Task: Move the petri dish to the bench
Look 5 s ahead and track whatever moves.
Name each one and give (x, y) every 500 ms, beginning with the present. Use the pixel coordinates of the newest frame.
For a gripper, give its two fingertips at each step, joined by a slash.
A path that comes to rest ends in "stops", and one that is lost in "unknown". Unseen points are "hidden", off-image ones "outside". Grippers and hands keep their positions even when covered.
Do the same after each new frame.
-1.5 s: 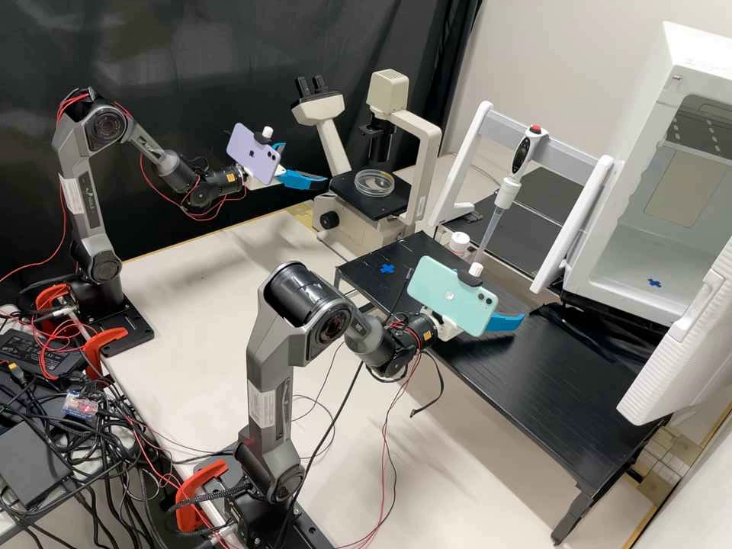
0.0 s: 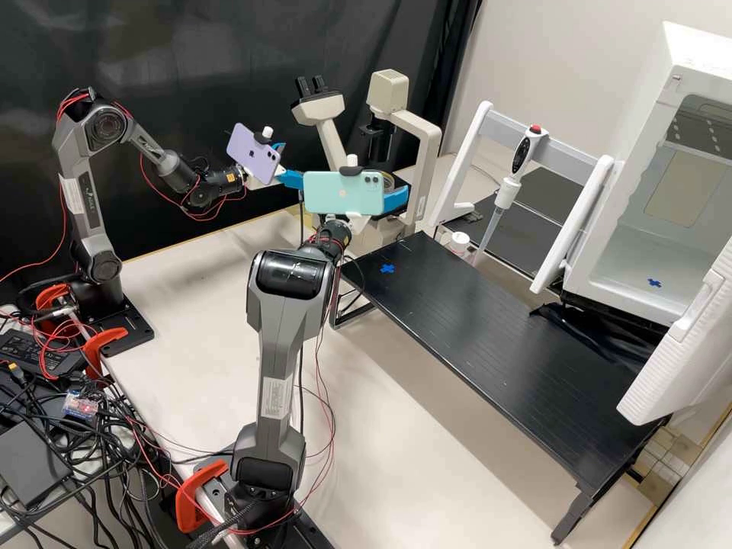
clear petri dish: (374, 182) (374, 182) (374, 182) hidden hidden hidden hidden hidden (376, 240) (388, 264) (391, 263)
robot's right gripper: (409, 191)/(338, 182) (407, 163)/(339, 158) (405, 181)/(341, 171) (394, 196)/(366, 189) (395, 200)/(367, 192) (389, 198)/(360, 190) (383, 200)/(353, 193) (389, 203)/(356, 195) (386, 247)/(351, 238) (411, 274)/(377, 262) (417, 269)/(344, 248)

